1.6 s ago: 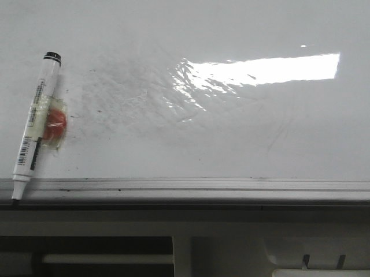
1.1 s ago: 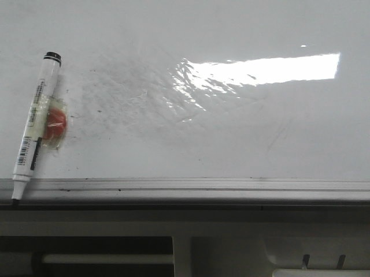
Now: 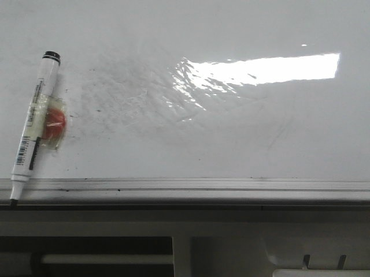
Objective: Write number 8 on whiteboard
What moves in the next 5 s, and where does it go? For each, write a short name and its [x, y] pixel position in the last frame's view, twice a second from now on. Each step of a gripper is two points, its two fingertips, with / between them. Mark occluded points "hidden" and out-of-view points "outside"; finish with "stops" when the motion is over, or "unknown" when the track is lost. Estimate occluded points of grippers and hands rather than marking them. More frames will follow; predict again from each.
white marker with taped red magnet: [36, 125] [35, 125] [34, 125] [34, 125] [40, 125] [78, 119] [134, 108] [138, 113] [151, 99] [182, 91] [214, 83]
left gripper: outside outside outside [17, 147]/[12, 149] [53, 147]/[28, 146] [81, 164]/[64, 146] [114, 181]/[108, 144] [118, 183]/[110, 144] [133, 165]/[123, 128] [128, 122]/[115, 83] [123, 78]/[107, 38]
right gripper: outside outside outside outside outside outside [356, 28]/[349, 17] [154, 80]/[162, 63] [131, 109]/[149, 95] [175, 83]/[188, 70] [219, 58]/[227, 44]

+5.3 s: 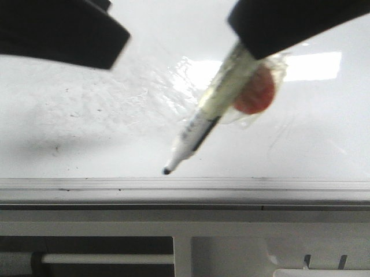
white marker with taped red magnet: [233, 78] [239, 31] [254, 2] [281, 1] [291, 7] [303, 20] [335, 59] [323, 61] [310, 21] [303, 3] [297, 17]
left gripper: [120, 52]/[103, 12] outside outside outside outside outside outside outside outside outside [58, 99]/[57, 66]
right gripper: [246, 43]/[250, 29] outside outside outside outside outside [367, 36]/[368, 28] [341, 36]/[347, 26] outside outside outside

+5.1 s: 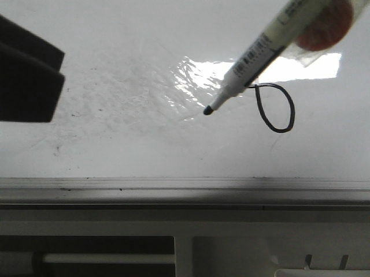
white marker with taped red magnet: [295, 20] [241, 59] [220, 68] [214, 76] [217, 83] [182, 68] [146, 54] [156, 65] [166, 54] [168, 51] [168, 51]
left gripper: [58, 99]/[57, 66] [190, 130]/[172, 84] [200, 154]/[175, 113] [208, 171]/[187, 135] [214, 185]/[203, 153] [188, 143]/[173, 127] [161, 101]/[143, 100] [172, 102]/[155, 105] [183, 90]/[165, 94] [186, 86]/[167, 91] [186, 87]/[167, 91]
right gripper: outside [277, 17]/[275, 6] [251, 26]/[250, 12] [244, 33]/[242, 17] [251, 38]/[246, 20] outside outside outside outside outside outside

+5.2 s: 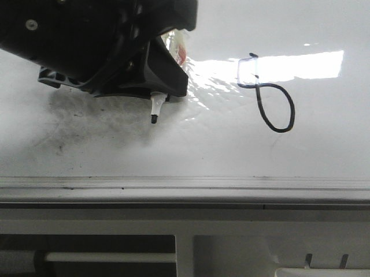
white marker with taped red magnet: [168, 51] [165, 49] [162, 50] [161, 51] [161, 51] [161, 51] [167, 50] [169, 50] [166, 50] [164, 51] [161, 51]
left gripper: [186, 87]/[167, 91] [202, 73]/[159, 86] [170, 36]/[106, 54] [116, 13]/[57, 28] outside outside outside outside outside outside outside

